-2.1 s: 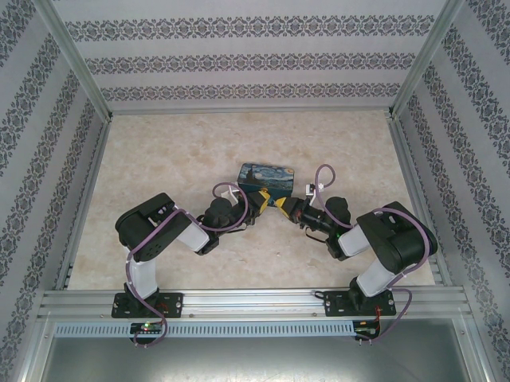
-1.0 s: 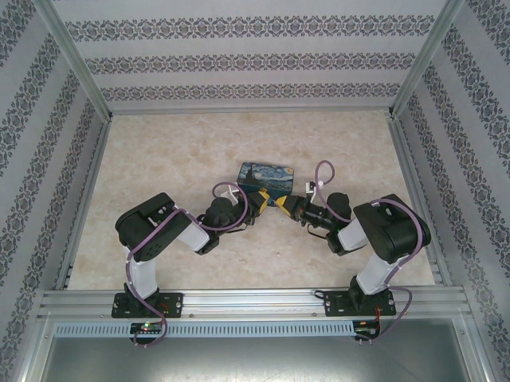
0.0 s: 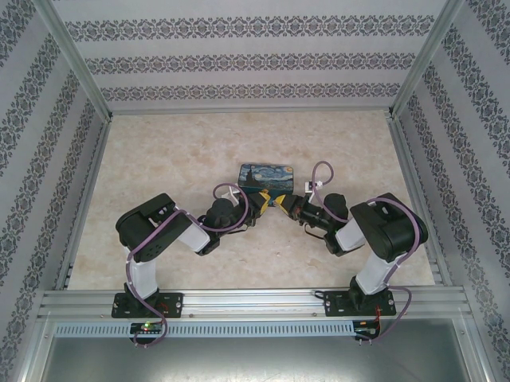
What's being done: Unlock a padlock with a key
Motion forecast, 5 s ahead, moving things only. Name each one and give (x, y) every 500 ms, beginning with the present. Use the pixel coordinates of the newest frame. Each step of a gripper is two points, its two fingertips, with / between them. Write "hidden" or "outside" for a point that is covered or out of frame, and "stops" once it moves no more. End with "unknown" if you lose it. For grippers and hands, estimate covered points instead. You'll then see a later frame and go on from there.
small blue padlock: (272, 203) (271, 205) (270, 207) (270, 207) (271, 208) hidden hidden hidden (270, 213) (269, 213) (267, 209)
small silver keys: (277, 204) (277, 207) (277, 211) (277, 211) hidden hidden hidden hidden hidden hidden (273, 216)
robot's left gripper: (271, 197)/(271, 196) (271, 197)/(271, 196) (270, 204)/(270, 203) (270, 205)/(270, 204) (271, 206)/(271, 206) (271, 207)/(272, 207) (272, 208)/(272, 207) (271, 208)/(272, 207) (267, 213)/(270, 207) (257, 215)/(265, 201) (227, 197)/(249, 189)
robot's right gripper: (277, 198)/(277, 198) (276, 196)/(276, 199) (284, 206)/(288, 216) (277, 206)/(289, 205) (280, 224)/(289, 219) (277, 220)/(285, 215) (274, 217)/(279, 214) (276, 215)/(277, 215) (274, 218)/(295, 212) (271, 218)/(292, 217) (266, 201)/(286, 204)

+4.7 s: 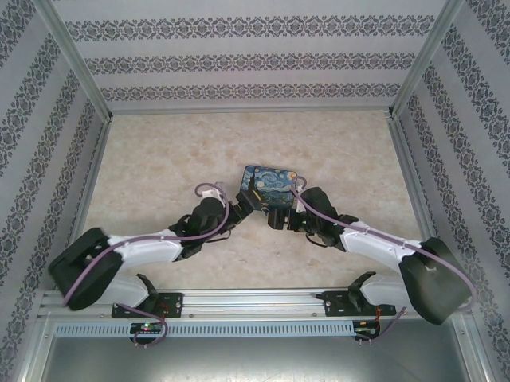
Starry Night tin box: (268, 188) (260, 180) (262, 180) stops
small blue padlock: (268, 213) (266, 206) (265, 205) (265, 205) (265, 205) (264, 205) (265, 205) (266, 205) (268, 204) (269, 202) (271, 201)
robot's left gripper: (246, 208)/(259, 195) (219, 198)/(243, 191) (213, 179)/(241, 175) (215, 179)/(242, 176) (217, 179)/(243, 177) (217, 179)/(243, 176) (216, 179)/(243, 176) (218, 177)/(246, 178) (221, 180)/(248, 184) stops
robot's right gripper: (270, 216)/(291, 217) (263, 191)/(282, 194) (271, 203)/(285, 205) (267, 207)/(278, 207) (263, 206)/(273, 206) (263, 207)/(268, 207) (266, 208)/(267, 208) (268, 207)/(269, 207) (269, 207)/(270, 208) (269, 205)/(269, 205) (271, 203)/(271, 203)

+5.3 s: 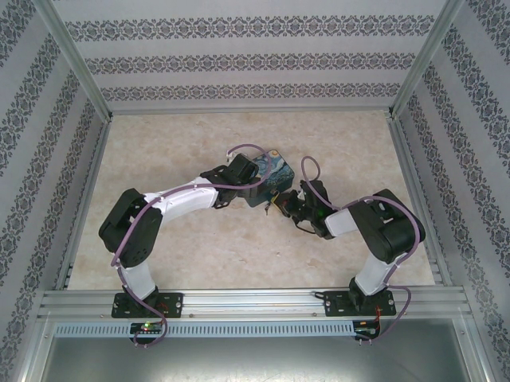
small blue padlock: (274, 198) (278, 193) (281, 190) (283, 188) (288, 183) (301, 181) (314, 191) (326, 201) (331, 205) stops
small silver keys: (267, 208) (271, 203) (275, 199) (277, 197) (283, 192) (295, 189) (307, 197) (318, 204) (323, 207) stops
robot's left gripper: (227, 179)/(254, 183) (229, 179)/(257, 183) (231, 178)/(259, 182) (232, 178)/(259, 182) (234, 177)/(261, 182) (234, 178)/(261, 182) (231, 181)/(258, 187) (227, 179)/(255, 185) (180, 164)/(211, 162) (142, 174)/(173, 171) (143, 182)/(172, 180)
robot's right gripper: (274, 199)/(275, 199) (279, 193)/(279, 194) (283, 190)/(283, 191) (284, 190)/(284, 190) (287, 185)/(287, 185) (296, 180)/(296, 181) (316, 196)/(316, 196) (331, 197)/(339, 210) (349, 170)/(364, 191) (360, 167)/(387, 181) (353, 176)/(381, 185)

